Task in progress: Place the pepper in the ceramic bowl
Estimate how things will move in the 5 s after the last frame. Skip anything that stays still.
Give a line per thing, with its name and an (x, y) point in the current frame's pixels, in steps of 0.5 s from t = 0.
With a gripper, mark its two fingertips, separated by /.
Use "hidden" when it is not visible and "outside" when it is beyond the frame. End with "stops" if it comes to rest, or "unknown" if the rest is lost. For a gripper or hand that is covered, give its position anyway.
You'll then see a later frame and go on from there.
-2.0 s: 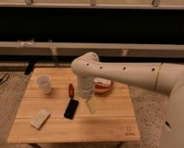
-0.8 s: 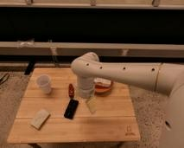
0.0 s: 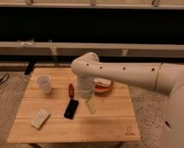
robot's right gripper: (92, 113)/(75, 100) (92, 108)/(75, 97) (91, 97)/(74, 88) (88, 97)/(71, 89) (81, 95)/(63, 91) (81, 95)/(63, 91) (81, 95)/(63, 91) (81, 95)/(63, 91) (81, 95)/(63, 91) (81, 95)/(63, 91) (82, 91)/(65, 88)

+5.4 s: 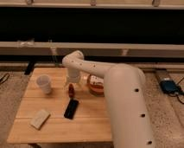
red pepper: (71, 91) (71, 91) (72, 91) (70, 89) (75, 81) (82, 78) (90, 77) (96, 79) (97, 81) (95, 83) (95, 84)
robot's right gripper: (80, 89)/(63, 88) (78, 90)/(61, 90) (76, 92)/(64, 93) (71, 90)/(68, 90) (75, 82)/(72, 83) (85, 78)/(82, 78) (90, 77)/(87, 77) (96, 80)/(93, 80) (102, 83)/(91, 81) (102, 84)/(89, 82) (101, 85)/(89, 83)

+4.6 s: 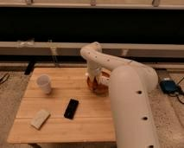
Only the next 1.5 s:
robot's right gripper: (102, 84)/(89, 82) (101, 85)/(89, 83) (102, 82)/(89, 80) (103, 81)/(90, 78)

